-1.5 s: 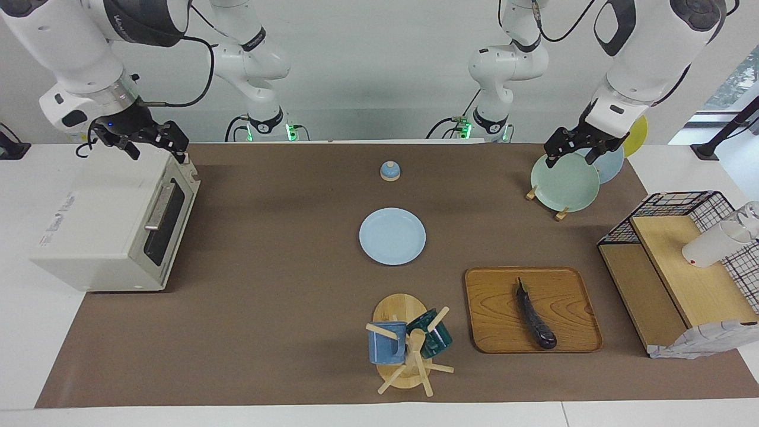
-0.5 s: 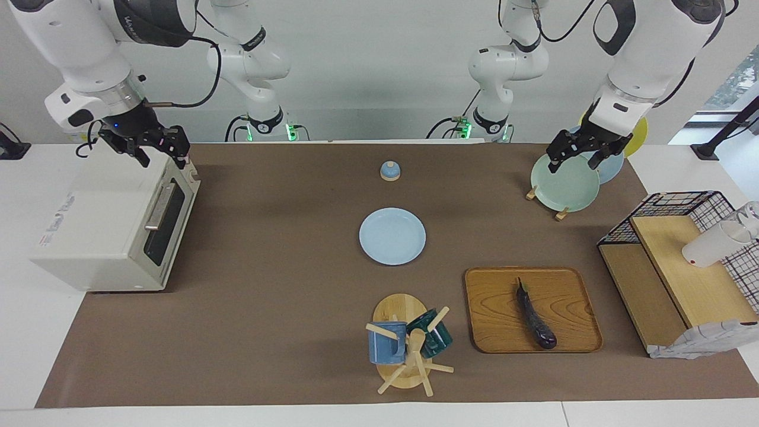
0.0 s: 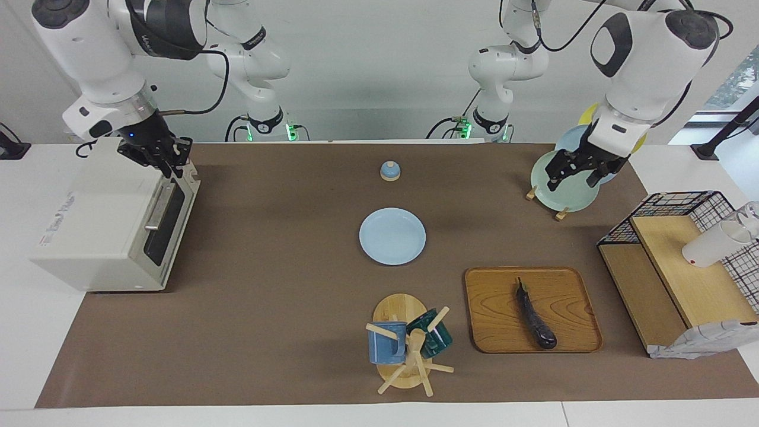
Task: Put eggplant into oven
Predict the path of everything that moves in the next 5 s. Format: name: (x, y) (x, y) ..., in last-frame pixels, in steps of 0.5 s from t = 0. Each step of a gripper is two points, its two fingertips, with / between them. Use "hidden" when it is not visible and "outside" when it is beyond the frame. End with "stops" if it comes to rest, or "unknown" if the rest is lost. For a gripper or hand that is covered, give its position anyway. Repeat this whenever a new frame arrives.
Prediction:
dark purple eggplant: (535, 318) (535, 318) (535, 318) (535, 318) (535, 318) (525, 300) (483, 263) (424, 239) (395, 234) stops
oven door with glass window: (167, 222) (167, 222) (167, 222) (167, 222) (167, 222) (170, 222) (179, 226) (193, 233) (204, 239) stops
robot's left gripper: (550, 204)/(585, 200) (525, 270)/(557, 266) (508, 297)/(540, 294) (510, 299)/(541, 298) (517, 301)/(531, 301) (515, 290)/(525, 290) (458, 233)/(469, 233) (395, 219)/(405, 220) (382, 216)/(391, 218) (381, 218)/(402, 220) (462, 221)/(497, 221)
robot's right gripper: (173, 173)/(175, 173) (164, 189)/(164, 189) (166, 194)/(166, 194) (163, 194)/(163, 194) (161, 196)/(161, 196) (172, 199)/(172, 199) (201, 208)/(201, 208) (231, 228)/(231, 228) (239, 239)/(239, 239) (271, 243)/(274, 243) (293, 235)/(313, 234)

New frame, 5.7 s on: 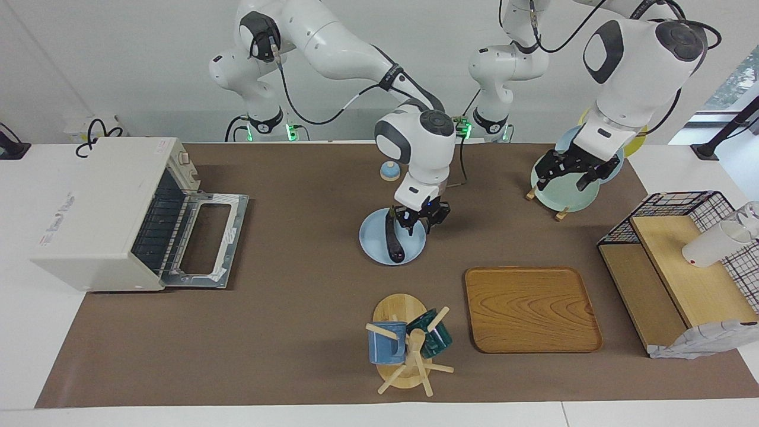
dark purple eggplant: (394, 238) (394, 238) (394, 238) (378, 238) (305, 234) (190, 217) (170, 224) stops
light blue plate: (393, 236) (393, 236) (393, 236) (374, 237) (300, 230) (190, 210) (171, 220) (164, 226) stops
robot's left gripper: (543, 188)/(579, 188) (539, 179)/(576, 179) (547, 170)/(586, 168) stops
robot's right gripper: (407, 234)/(422, 232) (420, 231)/(436, 229) (417, 233)/(426, 232) (386, 228)/(387, 228) (305, 227)/(306, 227) (228, 206)/(228, 206) (189, 215)/(190, 216) (193, 217)/(198, 217) (227, 213)/(231, 213) (248, 231)/(248, 231) (248, 230)/(248, 230)

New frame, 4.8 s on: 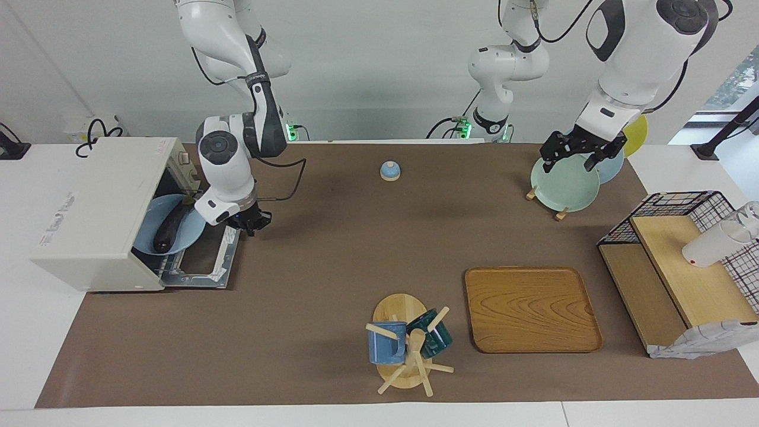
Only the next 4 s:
dark purple eggplant: (170, 228) (170, 228) (168, 227) (152, 223) hidden hidden hidden hidden hidden
light blue plate: (168, 225) (168, 225) (167, 225) (151, 222) (135, 222) stops
oven door with glass window: (205, 240) (205, 240) (203, 238) (184, 229) (167, 222) stops
robot's right gripper: (249, 231)/(249, 231) (245, 231)/(245, 231) (239, 231)/(240, 231) (209, 214)/(210, 214) (163, 198)/(164, 198) (162, 155)/(167, 155) (153, 155)/(175, 155) (137, 153)/(183, 152) (136, 152)/(181, 151)

